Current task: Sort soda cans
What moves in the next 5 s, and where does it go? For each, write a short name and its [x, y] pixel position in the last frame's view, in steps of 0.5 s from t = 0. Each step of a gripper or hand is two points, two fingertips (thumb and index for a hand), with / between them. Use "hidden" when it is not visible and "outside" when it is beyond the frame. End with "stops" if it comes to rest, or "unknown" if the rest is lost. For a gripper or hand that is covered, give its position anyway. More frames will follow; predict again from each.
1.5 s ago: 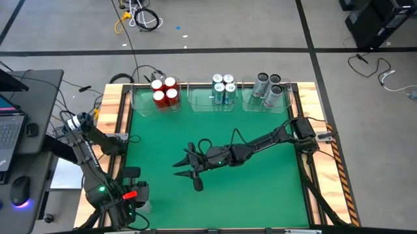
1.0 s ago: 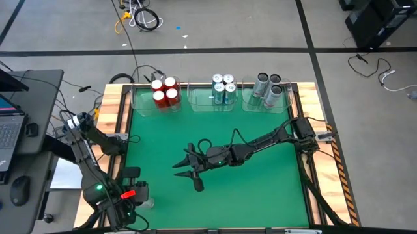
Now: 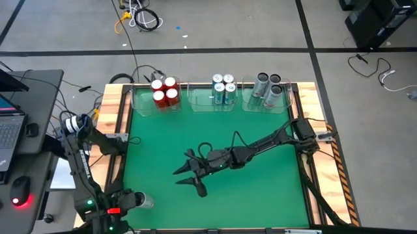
silver can with dark top: [144, 200] [147, 199] [150, 198] [153, 196] [153, 196] hidden hidden hidden hidden [260, 96] [262, 96]
robot's left gripper: [128, 210]/[128, 210] [135, 207]/[135, 207] [139, 201]/[139, 201] [146, 196]/[146, 196] [149, 190]/[149, 190] [146, 183]/[146, 183] [152, 179]/[152, 179] [152, 179]/[152, 179] [152, 179]/[152, 179] [154, 176]/[154, 176] [155, 176]/[155, 176]
robot's right gripper: [176, 183]/[175, 175] [162, 197]/[159, 188] [152, 205]/[149, 192] [152, 205]/[148, 191] [152, 205]/[149, 193] [153, 192]/[151, 181] [168, 158]/[168, 146] [191, 126]/[194, 115] [224, 101]/[231, 92] [253, 90]/[263, 88] [259, 92]/[269, 92]

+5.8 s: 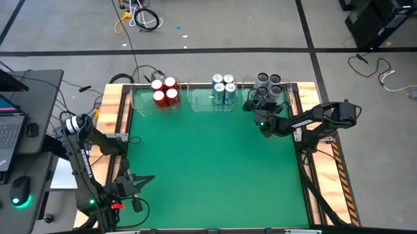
robot's left gripper: [155, 176]/[155, 176] [155, 176]/[155, 176] [155, 177]/[155, 177] [159, 172]/[159, 172] [162, 162]/[162, 162] [171, 140]/[171, 140] [172, 130]/[172, 130] [146, 117]/[146, 117] [134, 112]/[134, 112] [144, 110]/[144, 110] [147, 108]/[147, 109]
robot's right gripper: [256, 93]/[266, 94] [255, 91]/[268, 92] [257, 89]/[271, 89] [260, 88]/[270, 87] [239, 100]/[240, 99] [223, 117]/[223, 117] [222, 126]/[222, 126] [222, 126]/[222, 126] [222, 126]/[222, 126] [222, 126]/[222, 126] [228, 124]/[228, 124]

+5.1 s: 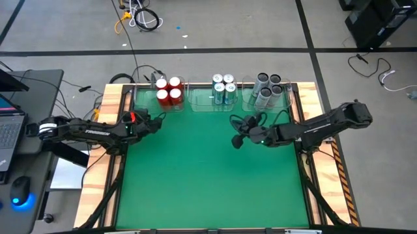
robot's left gripper: [148, 109]/[148, 109] [152, 108]/[152, 108] [153, 109]/[153, 109] [179, 123]/[179, 123] [200, 122]/[200, 122] [197, 110]/[197, 110] [196, 106]/[196, 106] [200, 111]/[200, 111] [200, 118]/[200, 118] stops
robot's right gripper: [232, 122]/[232, 122] [240, 119]/[240, 119] [255, 112]/[255, 112] [243, 116]/[243, 116] [242, 114]/[242, 114] [248, 114]/[248, 114] [264, 109]/[264, 109] [290, 108]/[290, 108] [297, 107]/[297, 107] [294, 104]/[294, 104] [288, 103]/[288, 103]

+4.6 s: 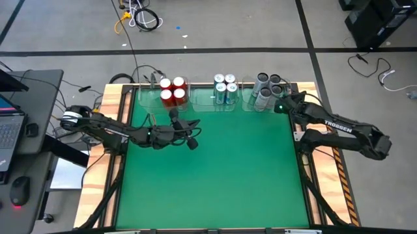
robot's left gripper: [200, 120]/[200, 120] [200, 120]/[200, 120] [201, 127]/[201, 127] [194, 135]/[194, 135] [184, 137]/[184, 137] [173, 135]/[173, 135] [164, 134]/[164, 134] [160, 141]/[160, 141] [164, 129]/[164, 130] [163, 124]/[163, 124] [163, 125]/[163, 126]
robot's right gripper: [293, 104]/[293, 104] [288, 103]/[288, 103] [290, 100]/[290, 100] [280, 97]/[280, 97] [255, 113]/[255, 113] [256, 124]/[256, 124] [264, 127]/[264, 127] [263, 130]/[263, 130] [263, 128]/[263, 128] stops

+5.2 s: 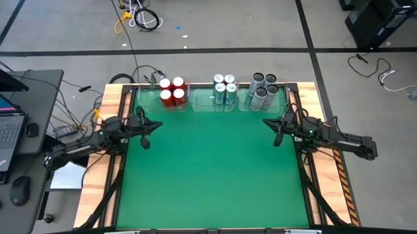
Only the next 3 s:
human hand: outside outside [10, 228]/[7, 216] [20, 211]/[13, 197] [28, 198]/[18, 181] stops

